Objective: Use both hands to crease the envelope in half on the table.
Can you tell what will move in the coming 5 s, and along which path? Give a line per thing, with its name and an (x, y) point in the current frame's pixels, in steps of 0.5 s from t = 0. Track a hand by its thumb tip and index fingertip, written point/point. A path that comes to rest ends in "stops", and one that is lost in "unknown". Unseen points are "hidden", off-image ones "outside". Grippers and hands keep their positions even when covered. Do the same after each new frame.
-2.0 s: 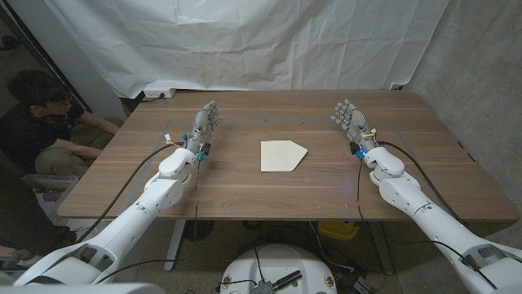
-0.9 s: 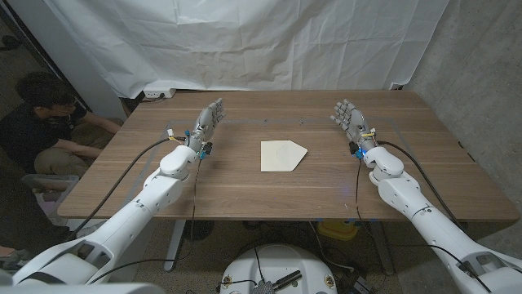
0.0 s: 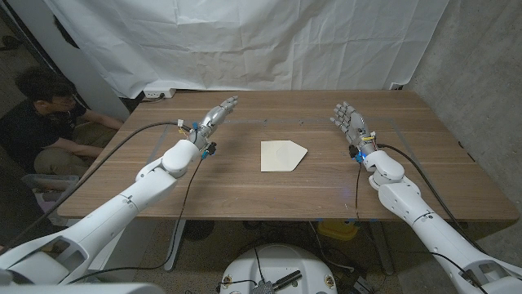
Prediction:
left robot hand: (236, 96)/(237, 100) (241, 100)/(245, 102) (250, 105)/(254, 106) (257, 112)/(263, 116) (260, 119)/(266, 123) (260, 125)/(265, 131) (262, 132)/(266, 137) (264, 137)/(267, 142) (265, 141)/(268, 146) stops
right robot hand: (344, 102)/(338, 105) (343, 103)/(336, 105) (342, 103)/(335, 106) (342, 104)/(335, 107) (341, 104)/(335, 107) (340, 104)/(335, 107) (340, 104)/(335, 107) (341, 105)/(335, 108) (341, 106)/(335, 109) (340, 107)/(335, 110) (337, 110)/(331, 115)

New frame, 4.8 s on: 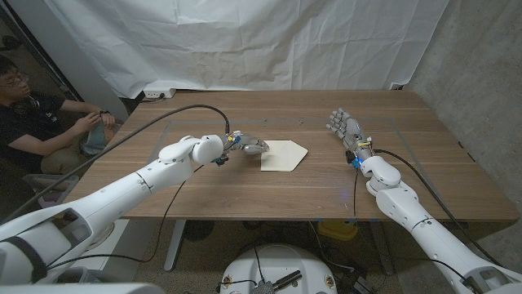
right robot hand: (339, 109)/(334, 112) (334, 113)/(327, 118) (328, 118)/(320, 126) (321, 121)/(313, 130) (315, 123)/(307, 133) (314, 122)/(304, 132) (315, 121)/(306, 130) (317, 121)/(310, 132) (320, 121)/(315, 133) (321, 120)/(315, 134) (319, 119)/(310, 133)

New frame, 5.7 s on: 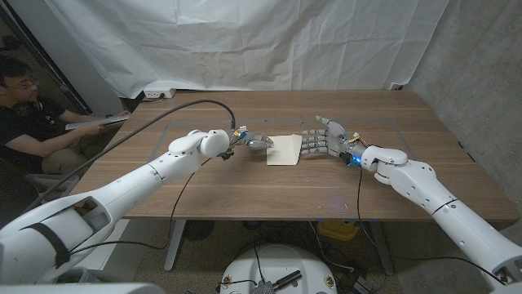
right robot hand: (316, 117)/(303, 132) (310, 117)/(296, 132) (302, 116)/(291, 131) (292, 116)/(285, 131) (282, 116)/(279, 131) (275, 117)/(275, 134) (266, 121)/(273, 137) (265, 127)/(271, 141) (267, 127)/(272, 142) (268, 127)/(273, 142) (273, 125)/(274, 141)

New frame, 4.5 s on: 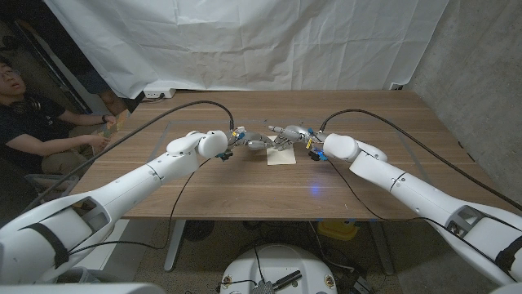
right robot hand: (268, 127)/(273, 142) (273, 125)/(274, 141) (276, 123)/(274, 140) (279, 122)/(275, 139) (282, 115)/(277, 133) (285, 113)/(282, 132) (280, 120)/(284, 137) (275, 124)/(283, 139) (272, 127)/(282, 142) stops

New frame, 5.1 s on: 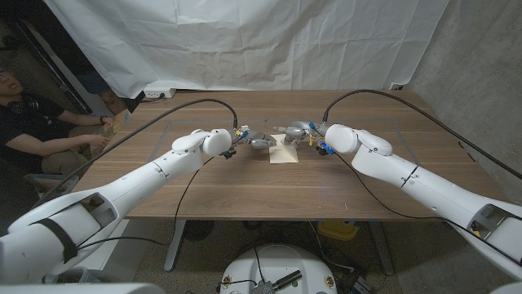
right robot hand: (273, 128)/(285, 142) (273, 130)/(285, 145) (273, 132)/(285, 147) (273, 134)/(286, 148) (272, 135)/(286, 150) (272, 136)/(286, 151) (271, 137)/(286, 153) (270, 136)/(285, 153) (272, 134)/(285, 151) (280, 123)/(286, 140) (288, 117)/(288, 134)

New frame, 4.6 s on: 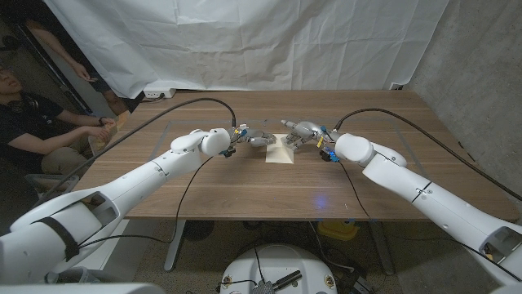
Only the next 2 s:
left robot hand: (275, 137)/(276, 142) (273, 131)/(275, 136) (272, 126)/(275, 131) (268, 118)/(272, 122) (264, 109)/(268, 111)
right robot hand: (281, 121)/(286, 138) (290, 116)/(288, 134) (298, 110)/(290, 129) (307, 106)/(294, 124) (316, 102)/(300, 117)

